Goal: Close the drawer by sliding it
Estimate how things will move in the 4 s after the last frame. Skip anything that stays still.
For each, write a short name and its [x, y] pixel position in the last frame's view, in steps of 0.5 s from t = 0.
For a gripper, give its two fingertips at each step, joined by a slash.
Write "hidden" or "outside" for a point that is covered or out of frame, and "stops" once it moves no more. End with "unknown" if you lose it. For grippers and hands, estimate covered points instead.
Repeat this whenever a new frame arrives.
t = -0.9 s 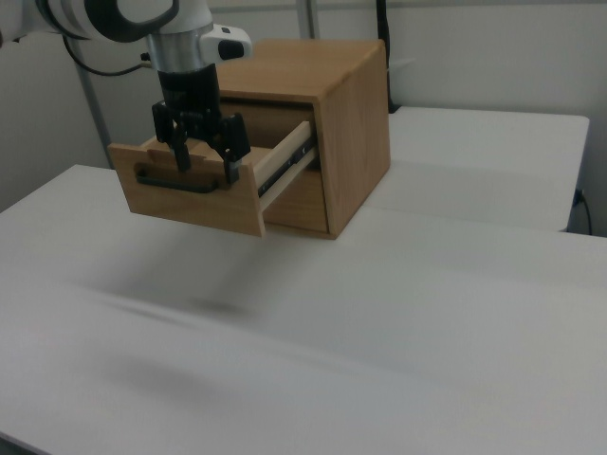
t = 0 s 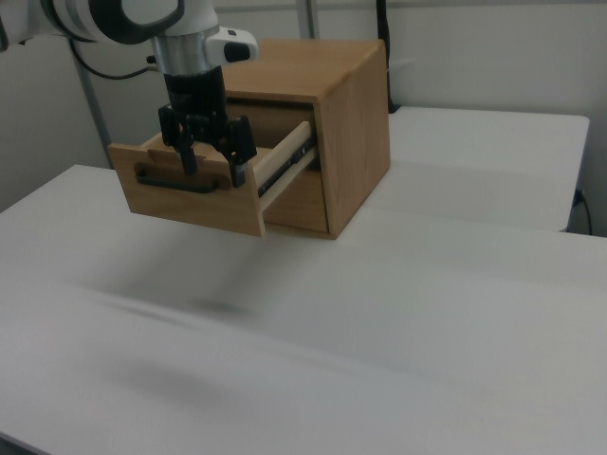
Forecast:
wooden drawer with black handle: [220, 171] [220, 171] [225, 167] [231, 163] [245, 148] [259, 133] [270, 120] stops
gripper: [238, 184]/[194, 174] [223, 191]/[189, 184] [162, 202]/[162, 202] [167, 187]/[167, 187] [195, 151]/[195, 150] [223, 132]/[223, 132] [237, 122]/[236, 122] [216, 180]/[207, 178] [220, 194]/[181, 185]

